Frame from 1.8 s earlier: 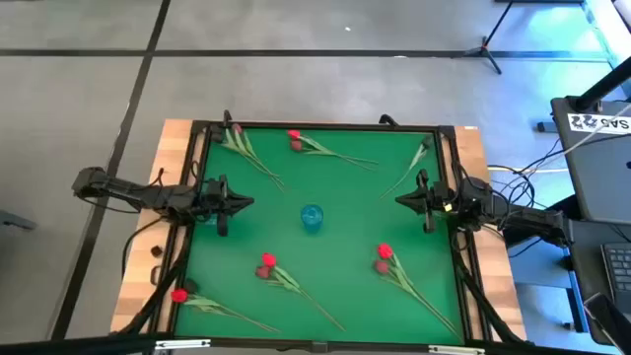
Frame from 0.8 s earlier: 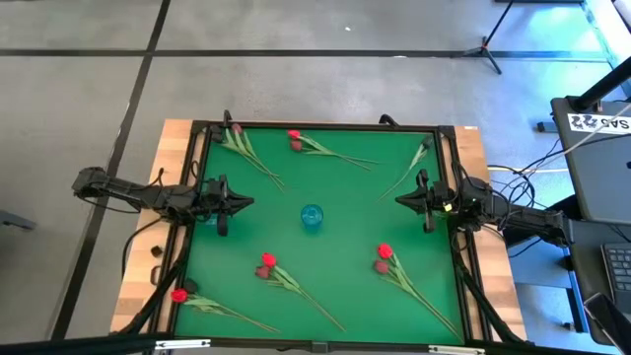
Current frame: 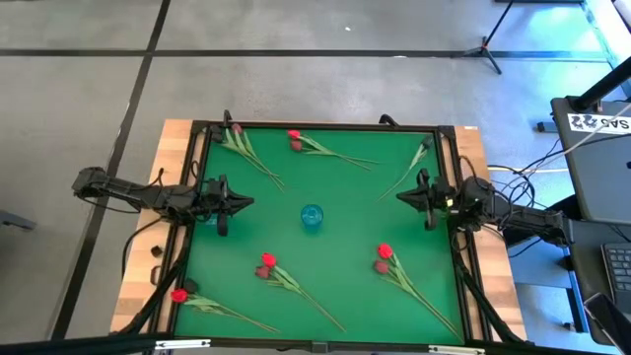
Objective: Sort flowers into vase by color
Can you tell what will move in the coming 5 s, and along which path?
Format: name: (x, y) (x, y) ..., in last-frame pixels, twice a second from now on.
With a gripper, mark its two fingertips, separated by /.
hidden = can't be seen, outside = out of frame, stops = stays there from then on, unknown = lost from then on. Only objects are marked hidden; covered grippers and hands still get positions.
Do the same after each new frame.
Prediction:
red tulip: (410, 283) (410, 283) (410, 283) (410, 283) (410, 283) (411, 276) (417, 236) (440, 176) (451, 154) (447, 174) (443, 188)
robot's right gripper: (397, 197)/(397, 196) (397, 209)/(396, 208) (389, 255)/(389, 255) (396, 268)/(401, 261) (389, 261)/(394, 255) (391, 259)/(391, 259) (397, 211)/(397, 211) (435, 138)/(435, 138) (449, 139)/(450, 139) (439, 162)/(440, 161) (445, 185)/(449, 177)

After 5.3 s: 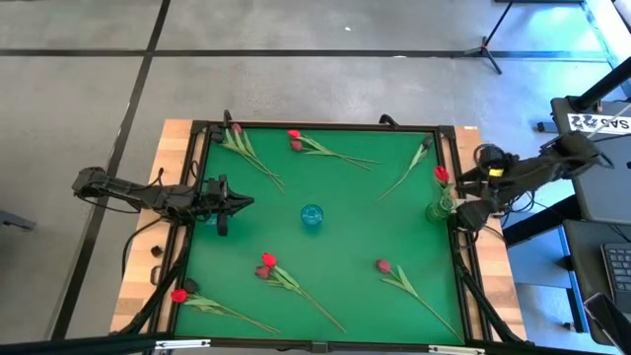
robot's left gripper: (254, 201)/(254, 202) (254, 201)/(254, 202) (246, 194)/(246, 194) (247, 184)/(247, 184) (271, 194)/(270, 194) (287, 224)/(287, 224) (285, 259)/(290, 258) (284, 264)/(289, 264) (265, 263)/(274, 260) (270, 260)/(280, 257) (309, 236)/(317, 233)
robot's right gripper: (455, 190)/(456, 181) (464, 170)/(464, 161) (456, 132)/(459, 120) (435, 126)/(441, 116) (419, 133)/(428, 121) (414, 138)/(427, 115) (411, 153)/(424, 126) stops

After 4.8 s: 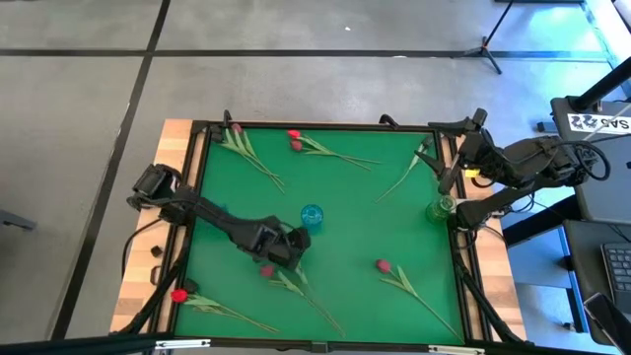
robot's left gripper: (289, 246)/(298, 243) (306, 257)/(314, 254) (260, 261)/(270, 260) (268, 260)/(279, 257) (271, 260)/(283, 257) (298, 236)/(305, 234) (311, 232)/(318, 231) (289, 272)/(297, 271) (276, 269)/(285, 268) (279, 271)/(287, 268) (291, 260)/(297, 258)
robot's right gripper: (414, 151)/(427, 125) (415, 155)/(428, 129) (416, 152)/(430, 126) (417, 151)/(431, 126) (417, 153)/(430, 128) (416, 158)/(428, 132) (408, 175)/(415, 149) stops

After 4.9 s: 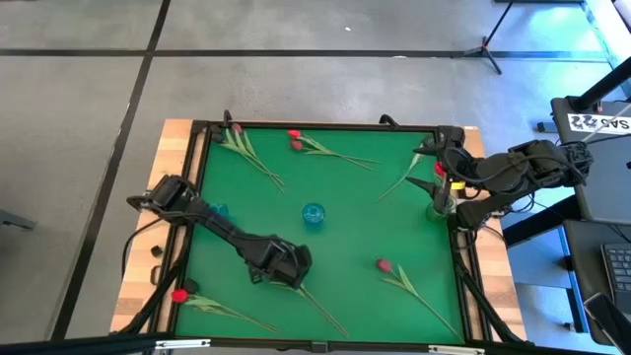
red tulip: (300, 284) (315, 273) (320, 267) (319, 266) (319, 266) (319, 266) (319, 266) (320, 266) (323, 259) (368, 225) (450, 192)
robot's left gripper: (287, 267)/(293, 264) (316, 239)/(318, 238) (305, 232)/(311, 232) (272, 223)/(280, 227) (275, 225)/(277, 231) (265, 227)/(265, 233) (265, 225)/(265, 231) (258, 218)/(259, 224) (253, 208)/(253, 214) (262, 205)/(261, 212) (313, 223)/(310, 232)
robot's right gripper: (405, 178)/(413, 152) (402, 183)/(408, 157) (380, 203)/(387, 179) (345, 230)/(353, 208) (342, 270)/(354, 253) (316, 264)/(331, 252) (305, 251)/(316, 243) (309, 248)/(313, 245) (297, 250)/(298, 249) (342, 210)/(342, 210) (447, 194)/(447, 194)

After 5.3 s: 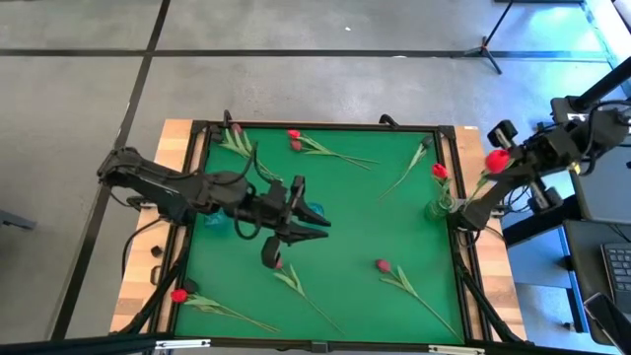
red tulip: (485, 177) (486, 170) (469, 173) (458, 183) (450, 193) (448, 200) stops
robot's left gripper: (330, 226)/(327, 235) (342, 212)/(340, 221) (344, 202)/(343, 210) (343, 207)/(341, 215) (343, 206)/(342, 214) (343, 176)/(344, 182) (342, 156)/(344, 162) (307, 138)/(308, 145) (292, 134)/(293, 140) (291, 141)/(293, 147) (276, 144)/(279, 148)
robot's right gripper: (481, 177)/(481, 177) (481, 167)/(481, 167) (473, 165)/(473, 165) (459, 173)/(459, 173) (453, 193)/(452, 192) (452, 199)/(450, 193) (471, 204)/(462, 185) (470, 159)/(468, 138) (447, 148)/(454, 131) (377, 148)/(385, 132) (344, 119)/(353, 108)

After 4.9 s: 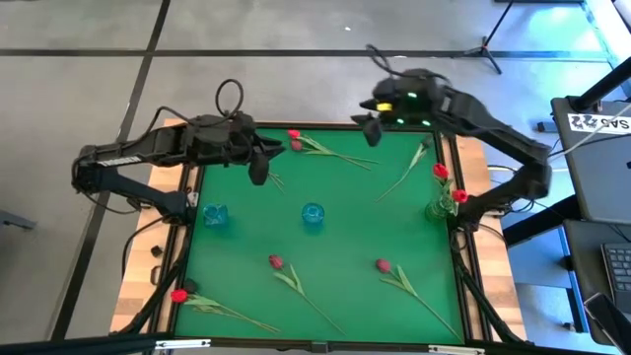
red tulip: (324, 149) (324, 149) (324, 149) (324, 149) (322, 155) (318, 162) (319, 164) (321, 171) stops
dusty pink tulip: (326, 153) (326, 153) (326, 153) (326, 153) (324, 160) (321, 169) (321, 170) (321, 175) stops
robot's left gripper: (281, 144)/(284, 148) (260, 144)/(262, 149) (252, 136)/(256, 140) (249, 126)/(253, 129) (245, 124)/(249, 128) (242, 129)/(245, 132) (243, 137)/(246, 141) (227, 132)/(230, 135) (225, 132)/(227, 135) stops
robot's right gripper: (350, 119)/(359, 107) (329, 125)/(338, 116) (320, 140)/(328, 131) (338, 152)/(344, 143) (349, 171)/(353, 161) (324, 171)/(331, 162) (326, 171)/(332, 164) (323, 179)/(329, 173) (323, 184)/(329, 178) (327, 176)/(333, 170) (324, 178)/(330, 172)

